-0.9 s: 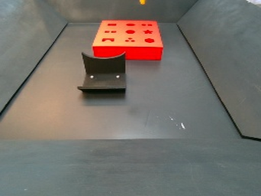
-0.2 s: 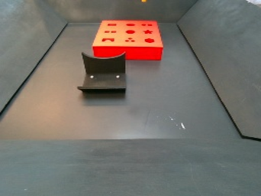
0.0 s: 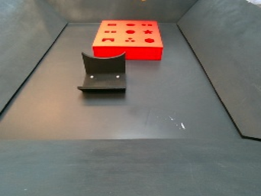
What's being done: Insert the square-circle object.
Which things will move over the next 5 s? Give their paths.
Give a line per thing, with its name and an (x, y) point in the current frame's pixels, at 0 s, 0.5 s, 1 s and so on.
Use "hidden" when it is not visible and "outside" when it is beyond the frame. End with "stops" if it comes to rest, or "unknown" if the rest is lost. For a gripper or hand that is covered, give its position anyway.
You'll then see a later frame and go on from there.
orange two-pronged square-circle peg: (144, 0) hidden (141, 0) (141, 1) (141, 2) (141, 3) (143, 5) (145, 8) (148, 10) stops

